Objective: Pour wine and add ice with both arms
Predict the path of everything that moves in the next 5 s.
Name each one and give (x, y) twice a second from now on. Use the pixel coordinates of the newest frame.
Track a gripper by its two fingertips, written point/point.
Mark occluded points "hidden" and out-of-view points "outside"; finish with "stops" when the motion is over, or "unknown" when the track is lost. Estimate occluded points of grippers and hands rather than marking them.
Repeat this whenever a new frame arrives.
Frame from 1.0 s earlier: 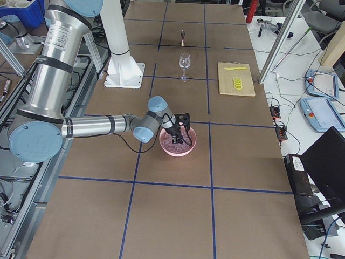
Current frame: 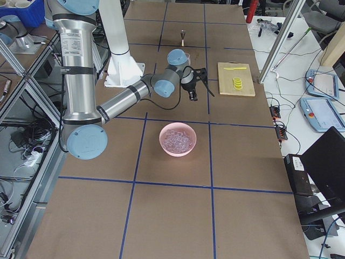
clear ice cube: (194, 100) (191, 78) (188, 62) (187, 58) (186, 58) (185, 61) (185, 65) (184, 66) hidden hidden hidden
robot's right gripper: (196, 96)/(196, 99) (194, 71)/(194, 73) (189, 57)/(188, 60) (188, 53)/(188, 56) (186, 55)/(186, 58) (184, 55)/(184, 58) (183, 50)/(182, 58) (187, 51)/(186, 60) (193, 74)/(196, 84) (194, 114)/(199, 126) (185, 161)/(189, 178)

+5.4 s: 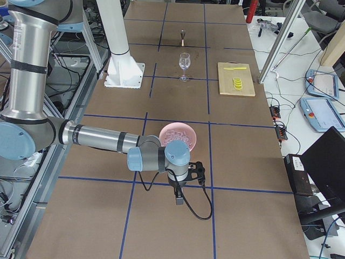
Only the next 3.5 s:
robot's right gripper: (176, 181)/(179, 200) (174, 179)/(175, 199) (178, 166)/(178, 185) (179, 163)/(178, 181) stops

